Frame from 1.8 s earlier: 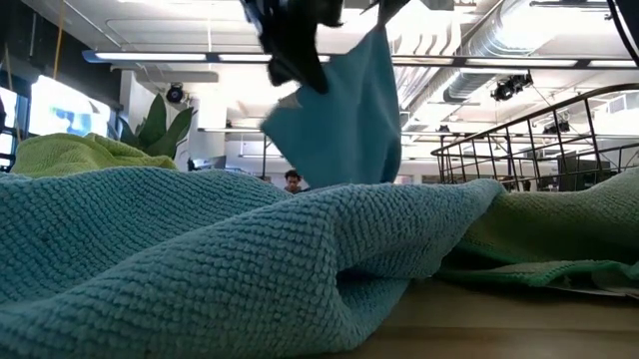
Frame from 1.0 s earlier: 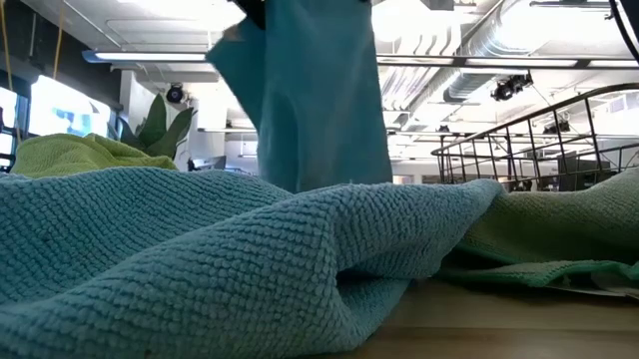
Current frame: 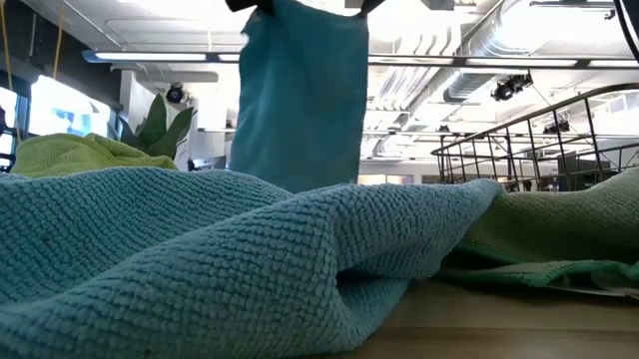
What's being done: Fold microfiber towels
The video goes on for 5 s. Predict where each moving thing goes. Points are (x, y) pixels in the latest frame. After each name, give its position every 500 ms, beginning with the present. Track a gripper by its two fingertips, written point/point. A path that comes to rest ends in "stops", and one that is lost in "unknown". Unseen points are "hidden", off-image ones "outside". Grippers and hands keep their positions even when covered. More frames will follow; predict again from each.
blue microfiber towel: (302, 108) (313, 102) (339, 118) (327, 124) (314, 130) (302, 144) (289, 159) (288, 171) (295, 184) (300, 196) (302, 200)
robot's left gripper: (269, 10)/(269, 10) (276, 6)/(276, 6) (285, 28)/(285, 28) (280, 34)/(280, 34) (275, 31)/(275, 31) (265, 99)/(265, 99) (249, 119)/(249, 119) (242, 137)/(242, 137) (262, 162)/(262, 162) (271, 176)/(271, 176) (273, 175)/(273, 175)
robot's right gripper: (361, 16)/(361, 16) outside (368, 20)/(368, 20) (365, 37)/(365, 37) (361, 41)/(361, 41) (366, 80)/(366, 80) (353, 102)/(353, 102) (364, 149)/(364, 149) (369, 166)/(369, 166) (369, 181)/(369, 181) (367, 198)/(367, 198)

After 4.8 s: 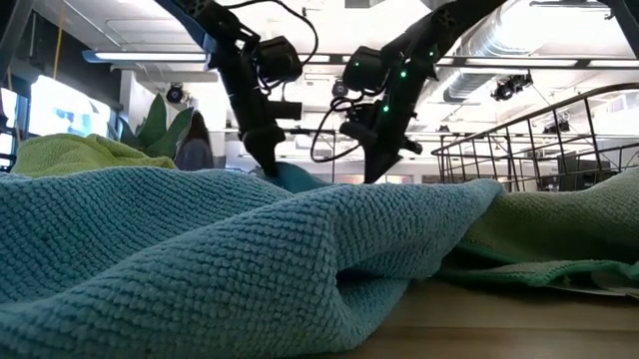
robot's left gripper: (273, 173)/(273, 173) (270, 197)/(270, 197) (269, 206)/(269, 206) (269, 204)/(269, 205) (274, 200)/(275, 201) (273, 200)/(273, 200) (272, 193)/(272, 196) (268, 176)/(269, 187) (242, 206)/(244, 213) (192, 213)/(193, 217) (233, 199)/(238, 200)
robot's right gripper: (365, 186)/(365, 186) (374, 199)/(374, 199) (371, 197)/(371, 197) (368, 194)/(378, 192) (354, 195)/(366, 196) (360, 223)/(371, 222) (357, 224)/(369, 223) (357, 224)/(369, 223) (359, 225)/(370, 224) (365, 239)/(376, 237) (363, 240)/(374, 238)

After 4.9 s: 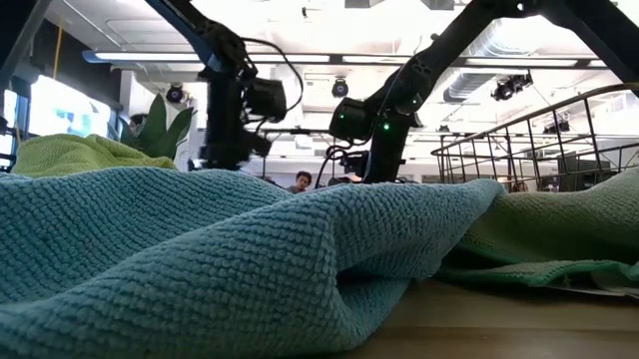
robot's left gripper: (220, 199)/(223, 201) (226, 208)/(235, 206) (226, 212)/(235, 211) (222, 216)/(232, 216) (224, 219)/(234, 217) (217, 220)/(218, 220) (211, 222)/(211, 222) (214, 210)/(219, 210) (220, 194)/(228, 194) (250, 196)/(254, 196) (232, 224)/(235, 225)
robot's right gripper: (363, 239)/(374, 238) (363, 240)/(374, 239) (358, 239)/(369, 238) (358, 239)/(369, 238) (357, 239)/(368, 238) (356, 239)/(368, 237) (353, 237)/(364, 236) (356, 226)/(366, 225) (346, 217)/(357, 220) (375, 231)/(383, 229) (378, 212)/(387, 209)

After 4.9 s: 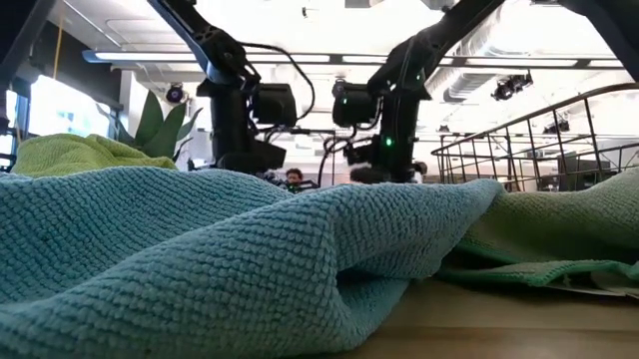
robot's left gripper: (234, 221)/(238, 223) (253, 204)/(253, 206) (265, 202)/(267, 204) (266, 200)/(267, 202) (264, 201)/(268, 201) (264, 201)/(269, 201) (268, 199)/(273, 199) (267, 199)/(273, 199) (267, 199)/(273, 199) (266, 199)/(273, 199) (267, 193)/(273, 191)
robot's right gripper: (380, 220)/(388, 217) (366, 189)/(379, 191) (375, 191)/(389, 192) (364, 209)/(380, 214) (364, 223)/(384, 228) (356, 229)/(375, 235) (359, 231)/(366, 233) (379, 229)/(380, 229) (415, 211)/(415, 211) (380, 185)/(380, 185) (341, 192)/(341, 192)

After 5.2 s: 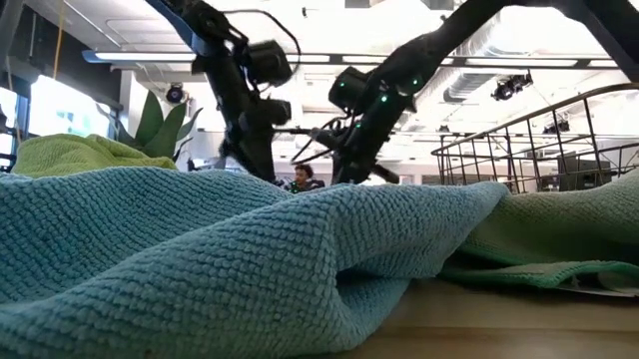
robot's left gripper: (265, 178)/(271, 175) (262, 125)/(268, 121) (256, 124)/(262, 121) (256, 124)/(262, 121) (258, 130)/(265, 127) (276, 176)/(283, 174) (282, 225)/(290, 225) (287, 227)/(294, 227) (288, 225)/(296, 226) (293, 194)/(301, 193) (282, 107)/(289, 103)
robot's right gripper: (327, 198)/(327, 198) (293, 202)/(293, 202) (285, 197)/(286, 197) (278, 189)/(286, 197) (290, 182)/(302, 196) (335, 182)/(348, 192) (336, 209)/(352, 218) (325, 216)/(340, 227) (322, 218)/(333, 226) (333, 221)/(333, 221) (346, 157)/(346, 157)

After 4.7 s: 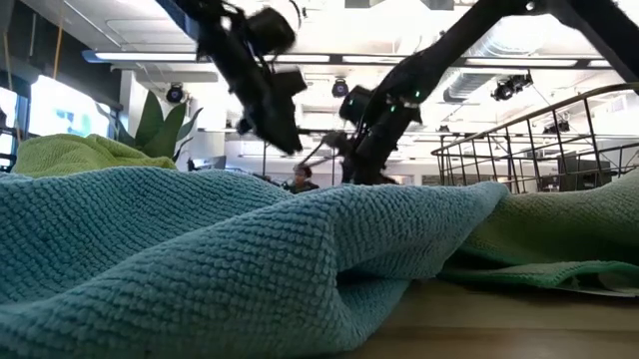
blue microfiber towel: hidden (372, 150) (491, 76) (557, 94) (557, 144) (570, 174) (589, 197) hidden hidden hidden hidden
robot's left gripper: (291, 149)/(298, 146) (276, 93)/(282, 90) (275, 94)/(280, 91) (281, 89)/(288, 83) (292, 77)/(299, 70) (291, 77)/(298, 71) (290, 78)/(298, 72) (290, 78)/(298, 72) (290, 78)/(298, 72) (291, 81)/(297, 70) (193, 113)/(205, 106)
robot's right gripper: (338, 200)/(338, 201) (369, 114)/(369, 114) (467, 37)/(467, 37) (522, 52)/(522, 52) (516, 119)/(516, 119) (571, 200)/(571, 200) (573, 195)/(573, 195) (592, 199)/(594, 199) (559, 163)/(577, 162) (441, 97)/(452, 107) (408, 84)/(417, 94)

